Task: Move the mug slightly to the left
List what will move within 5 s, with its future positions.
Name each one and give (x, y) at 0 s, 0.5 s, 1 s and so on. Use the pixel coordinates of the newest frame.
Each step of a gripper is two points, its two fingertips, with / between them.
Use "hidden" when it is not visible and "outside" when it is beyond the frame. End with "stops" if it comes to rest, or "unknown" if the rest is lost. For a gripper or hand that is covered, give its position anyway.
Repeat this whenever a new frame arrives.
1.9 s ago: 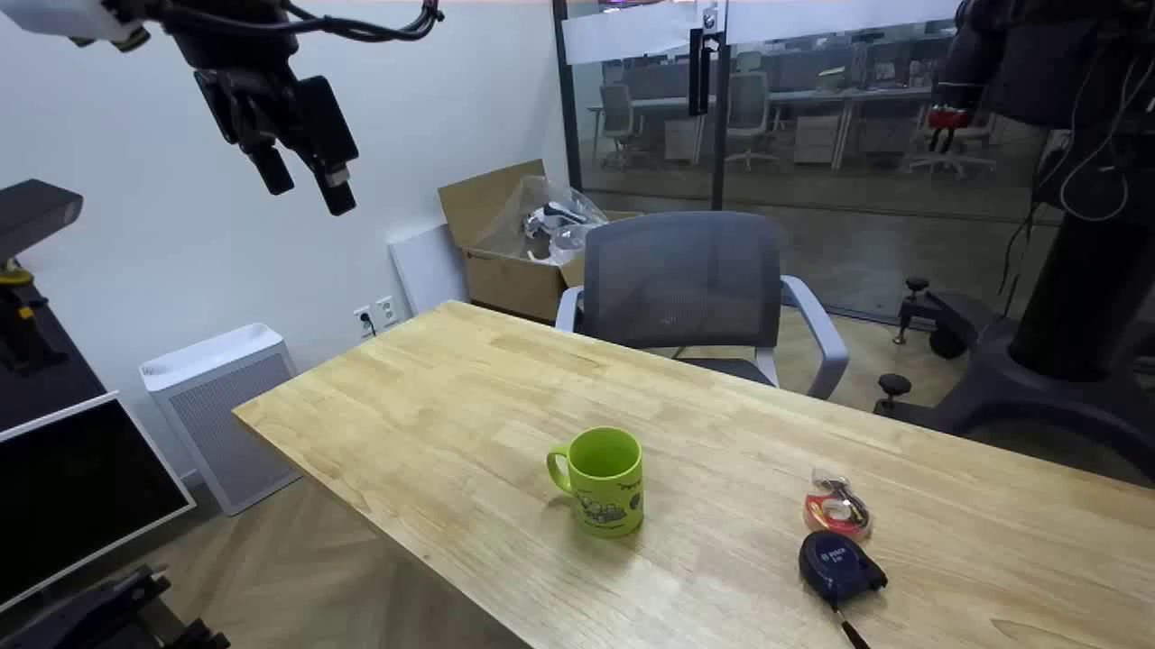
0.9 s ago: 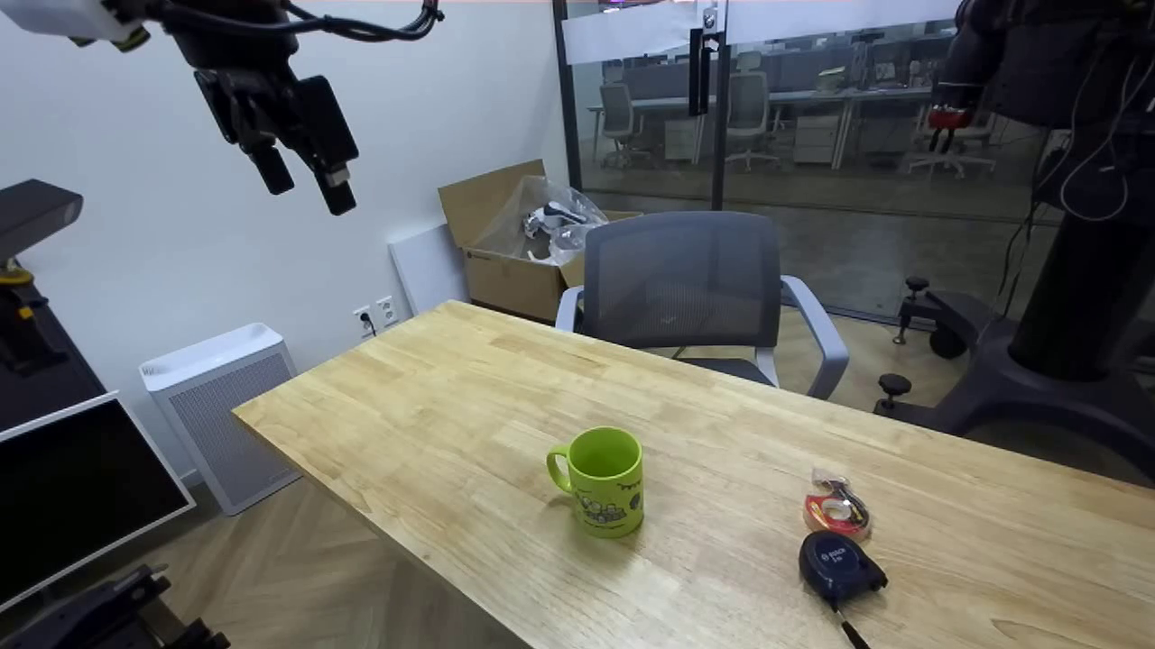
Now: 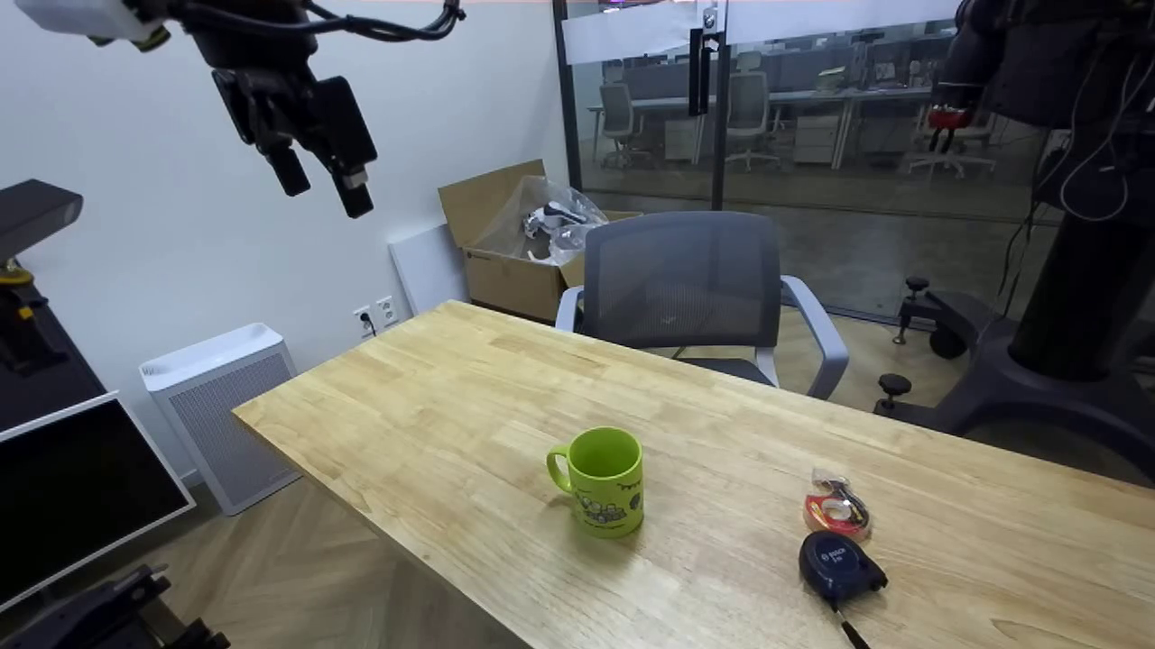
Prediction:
gripper: (360, 208)/(302, 188) (417, 211)/(359, 189) (469, 240)/(410, 214) (484, 286)/(428, 256) (500, 330)/(444, 297) (547, 345)/(489, 310) (577, 370)/(520, 330) (580, 377)/(524, 336) (580, 377)/(524, 337) (581, 397)/(525, 355) (604, 426)/(548, 381)

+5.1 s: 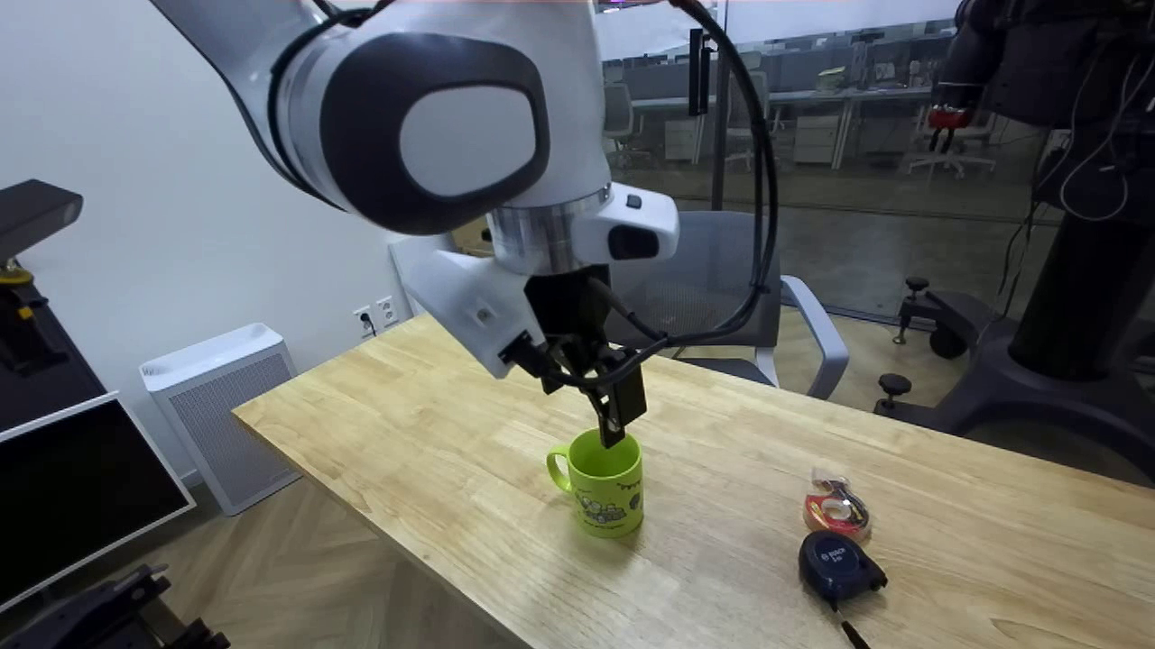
green printed mug: (601, 481) (601, 481) (601, 481) (601, 481) (601, 481) (601, 481) (601, 481) (601, 481) (608, 481) (627, 480) (645, 478)
gripper: (612, 437)/(556, 389) (627, 469)/(573, 416) (648, 479)/(594, 423) (670, 493)/(618, 436) (682, 499)/(633, 443) (668, 484)/(624, 432) (658, 481)/(617, 431) (663, 502)/(626, 448) (659, 515)/(629, 466) (645, 518)/(633, 497) (657, 505)/(653, 499)

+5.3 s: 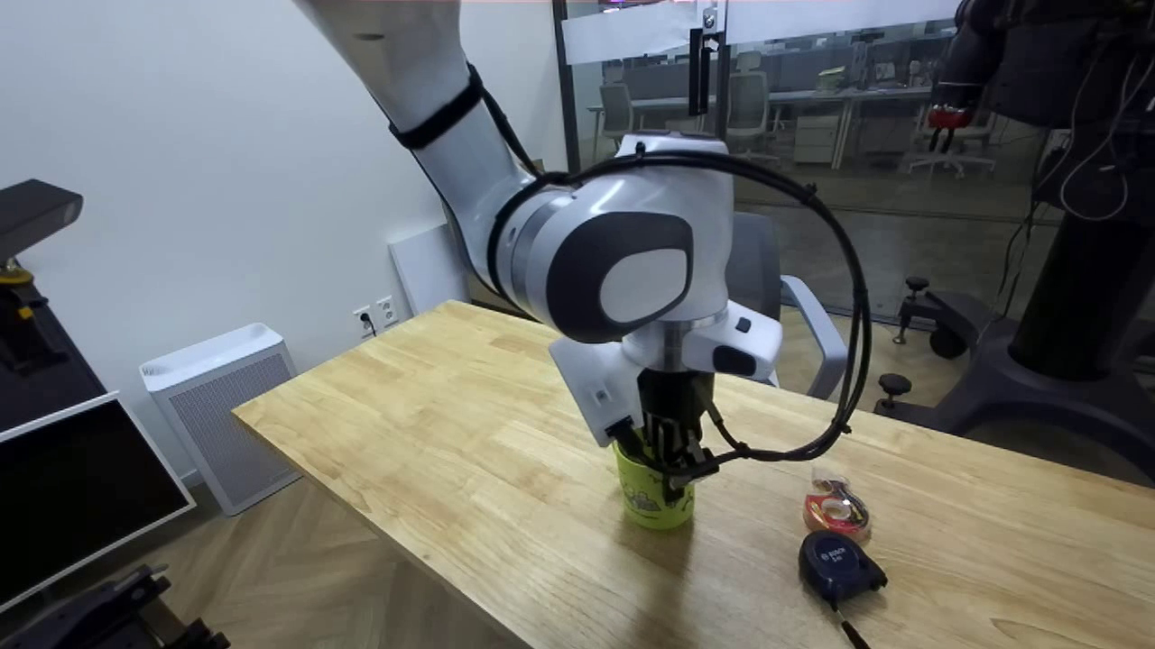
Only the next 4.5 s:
green printed mug: (655, 478) (652, 465) (644, 452) (617, 424) (581, 402) (563, 402) (562, 421) (566, 441) stops
gripper: (673, 496)/(669, 489) (679, 482)/(674, 476) (665, 469)/(661, 464) (636, 442)/(632, 437) (601, 416)/(597, 412) (579, 415)/(576, 410) (577, 434)/(573, 430) (585, 460)/(581, 455) (592, 466)/(584, 455) (615, 481)/(587, 449)

